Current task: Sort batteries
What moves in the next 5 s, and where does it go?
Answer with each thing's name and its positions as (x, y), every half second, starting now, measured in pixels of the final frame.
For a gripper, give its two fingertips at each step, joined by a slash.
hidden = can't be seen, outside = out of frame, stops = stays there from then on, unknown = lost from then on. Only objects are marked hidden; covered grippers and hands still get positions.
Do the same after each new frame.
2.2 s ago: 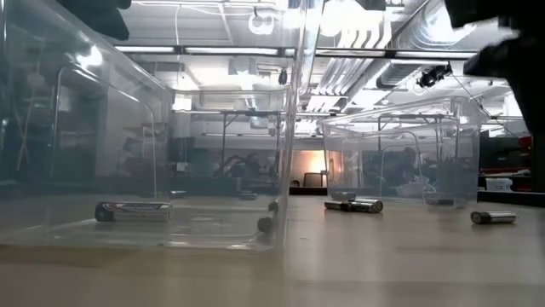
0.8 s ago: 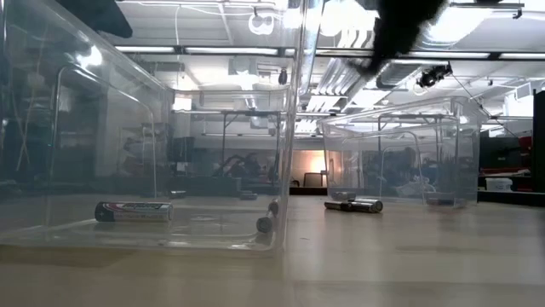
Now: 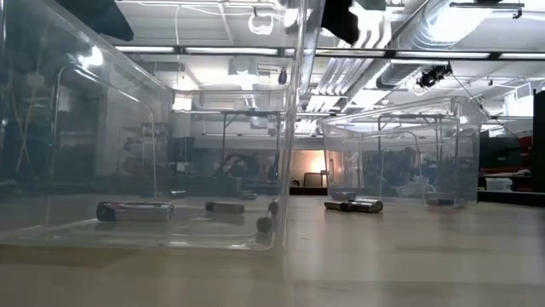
clear plastic bin: (403, 153) (403, 153) (385, 155) (368, 156) (353, 158) stops
black and silver battery: (225, 207) (200, 210) (208, 209) (213, 208) (204, 209) stops
black and silver battery: (366, 205) (366, 205) (366, 205) (366, 205) (366, 205) (366, 205) (367, 205) (371, 205) (377, 204) (339, 205) (243, 209)
black and copper battery: (440, 201) (440, 201) (421, 201) (401, 200) (380, 199) (383, 199) hidden hidden hidden hidden hidden
black and copper battery: (344, 196) (344, 196) (336, 195) (328, 194) (315, 193) stops
robot's left gripper: (133, 38)/(133, 38) (134, 39)/(134, 39) (137, 40)/(137, 40) (139, 41)/(139, 41) stops
robot's right gripper: (285, 5)/(291, 33) (433, 79)/(437, 84) (524, 124)/(524, 124) (408, 140)/(408, 140) (419, 127)/(419, 127) (368, 174)/(380, 181) (358, 190)/(370, 196) (380, 212)/(393, 215) (374, 210)/(381, 211) (391, 200)/(392, 200) (293, 37)/(293, 40)

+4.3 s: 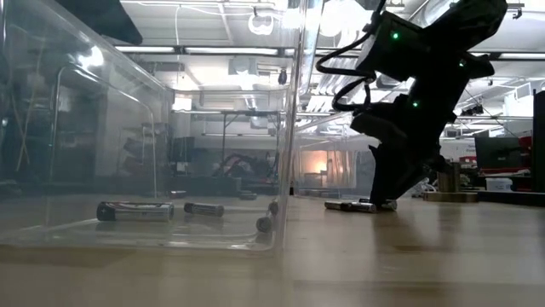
black and silver battery: (204, 209) (200, 209) (197, 209) (197, 209) (207, 208) (209, 208) (209, 208) (206, 208) (191, 209) (180, 210) (171, 211)
black and silver battery: (378, 204) (281, 207) (185, 211) (106, 214) stops
black and silver battery: (359, 207) (359, 207) (359, 207) (359, 207) (359, 207) (360, 207) (354, 175) (303, 68) (251, 169) (230, 209) (230, 209)
black and silver battery: (338, 206) (338, 206) (338, 206) (338, 206) (338, 206) (338, 206) (340, 206) (340, 206) (341, 206) (357, 206) (382, 206)
robot's right gripper: (378, 211)/(379, 211) (333, 77)/(334, 79) (245, 15)/(254, 43) (379, 82)/(384, 94) (361, 189)/(376, 193) (361, 204)/(374, 206) (395, 209)/(396, 209) (298, 15)/(298, 16) outside/(266, 29) (390, 122)/(397, 128) (327, 183)/(337, 189)

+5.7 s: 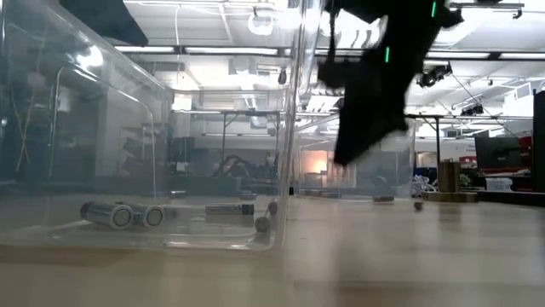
black and silver battery: (159, 211) (164, 211) (169, 211) (174, 211) (174, 211) (166, 211) (149, 211) stops
black and silver battery: (230, 209) (230, 209) (230, 209) (230, 209) (230, 209) (237, 208) (262, 206) (269, 206) stops
black and silver battery: (418, 206) (440, 206) (462, 207) (485, 207) (410, 135) hidden (186, 213) (177, 213) stops
robot's left gripper: (148, 44)/(148, 44) (148, 44)/(148, 44) (148, 44)/(148, 44) (149, 44)/(149, 44) (149, 44)/(149, 44) (157, 64)/(157, 63) (152, 117)/(163, 114) (142, 190)/(155, 193) (151, 204)/(153, 205) (215, 127)/(215, 127) (312, 93)/(313, 92)
robot's right gripper: (337, 172)/(341, 174) (431, 161)/(446, 166) (464, 207)/(495, 213) (490, 219)/(495, 219) (340, 49)/(341, 50) (256, 13)/(264, 34) outside outside outside outside outside

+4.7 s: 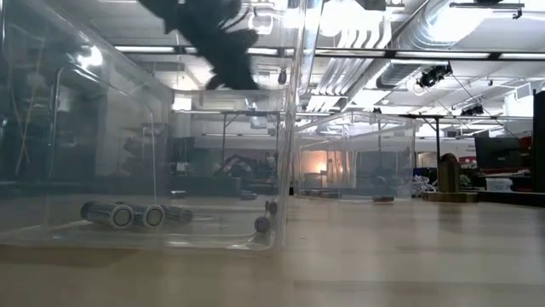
black and copper battery: (177, 194) (177, 194) (177, 194) (177, 194) (177, 194) hidden (316, 134) (329, 194) (333, 195) (338, 195) (338, 195)
robot's left gripper: (260, 99)/(260, 99) (321, 107)/(326, 104) (255, 112)/(264, 108) (161, 166)/(175, 165) (161, 202)/(176, 202) (229, 169)/(231, 168) (303, 108)/(304, 107) (294, 118)/(306, 113) (266, 148)/(275, 144) (247, 191)/(259, 191) (253, 196)/(254, 195)

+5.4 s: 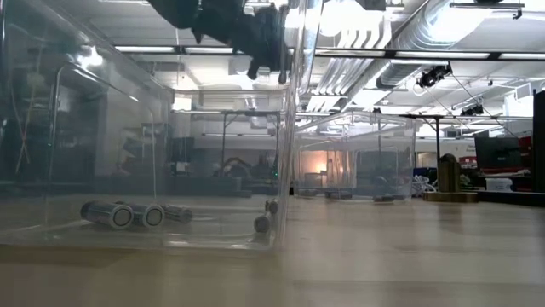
clear plastic bin: (141, 119) (141, 119) (141, 119) (141, 119) (141, 119) (141, 119) (141, 119) (141, 119) (145, 119) (169, 122) (192, 138)
black and silver battery: (146, 211) (146, 211) (146, 211) (146, 211) (146, 211) (146, 211) (146, 211) (146, 211) (151, 210) (172, 207) (190, 199)
black and silver battery: (136, 214) (136, 214) (136, 214) (136, 214) (136, 214) (136, 214) (136, 214) (136, 214) (137, 213) (146, 208) (183, 199)
black and silver battery: (107, 214) (107, 214) (107, 214) (107, 214) (107, 214) (107, 214) (107, 214) (107, 214) (108, 213) (123, 207) (174, 199)
black and silver battery: (269, 206) (269, 206) (269, 206) (269, 206) (269, 206) (269, 206) (269, 206) (269, 206) (267, 207) (256, 208) (242, 200)
black and silver battery: (176, 213) (176, 213) (176, 213) (176, 213) (176, 213) (176, 213) (176, 213) (176, 213) (179, 212) (196, 207) (212, 199)
black and silver battery: (263, 223) (265, 223) (265, 223) (263, 223) (263, 223) (263, 223) (263, 223) (263, 223) (261, 222) (249, 215) (244, 203)
black and copper battery: (338, 195) (342, 196) (359, 198) stops
black and copper battery: hidden (335, 188) (371, 198) stops
robot's left gripper: (306, 71)/(306, 71) (316, 103)/(325, 98) (254, 134)/(260, 132) (244, 182)/(251, 185) (235, 202)/(237, 204) (285, 115)/(286, 115) (327, 100)/(335, 96) (257, 42)/(257, 30) (226, 86)/(226, 86) (236, 119)/(236, 119) (217, 117)/(217, 117)
robot's right gripper: outside outside outside outside outside outside outside outside outside outside (353, 37)/(370, 45)

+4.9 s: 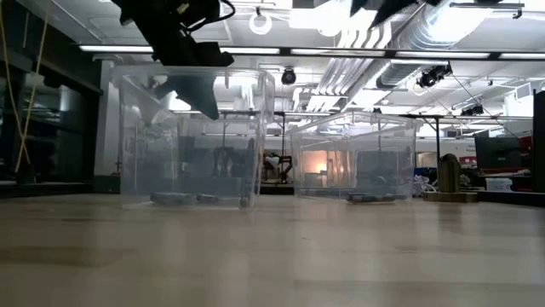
clear plastic bin: (353, 158) (353, 158) (378, 155) (384, 154) (384, 154) (384, 154) (384, 154) (384, 154) (382, 154) (369, 154) (357, 154)
black and silver battery: (183, 199) (217, 198) (228, 198) stops
black and silver battery: (176, 199) (210, 198) (223, 198) stops
black and silver battery: (167, 199) (202, 198) (217, 198) stops
black and silver battery: (208, 199) (230, 199) (235, 199) stops
black and copper battery: (383, 199) (383, 199) (419, 200) (427, 200) (427, 200) (427, 200) (427, 200) (427, 200) (425, 200) (410, 200) (395, 200)
black and copper battery: (307, 193) (307, 193) (324, 194) stops
black and copper battery: (359, 198) (359, 198) (388, 201) (395, 201) (395, 201) (395, 201) (395, 201) (395, 201) (391, 201) (369, 201) (348, 201)
black and copper battery: (371, 198) (371, 198) (403, 200) (410, 200) (410, 200) (410, 200) (410, 200) (410, 200) (407, 200) (391, 201) (375, 201)
robot's left gripper: (218, 118)/(218, 118) (218, 109)/(218, 109) (203, 30)/(203, 30) outside (156, 41)/(156, 41) (163, 53)/(163, 53) (163, 52)/(163, 52) (163, 53)/(163, 53) (163, 56)/(163, 56) stops
robot's right gripper: (350, 16)/(367, 26) (365, 124)/(382, 128) (377, 136)/(394, 141) (343, 42)/(355, 58) outside outside outside (496, 107)/(496, 107) (469, 126)/(469, 126) (422, 112)/(422, 112) (423, 63)/(423, 63)

